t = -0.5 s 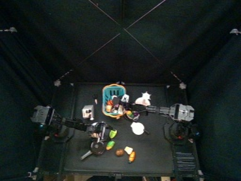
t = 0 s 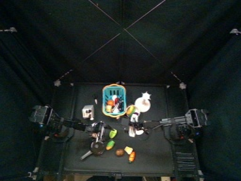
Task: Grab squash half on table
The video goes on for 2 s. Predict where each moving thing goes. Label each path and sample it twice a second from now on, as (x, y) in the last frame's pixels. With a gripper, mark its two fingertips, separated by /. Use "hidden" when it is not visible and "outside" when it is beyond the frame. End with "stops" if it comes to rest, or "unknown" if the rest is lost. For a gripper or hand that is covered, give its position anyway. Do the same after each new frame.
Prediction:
right gripper: (124, 130)/(126, 119) (129, 155)/(130, 143) (130, 157)/(129, 146) (131, 157)/(128, 148) (131, 157)/(129, 149)

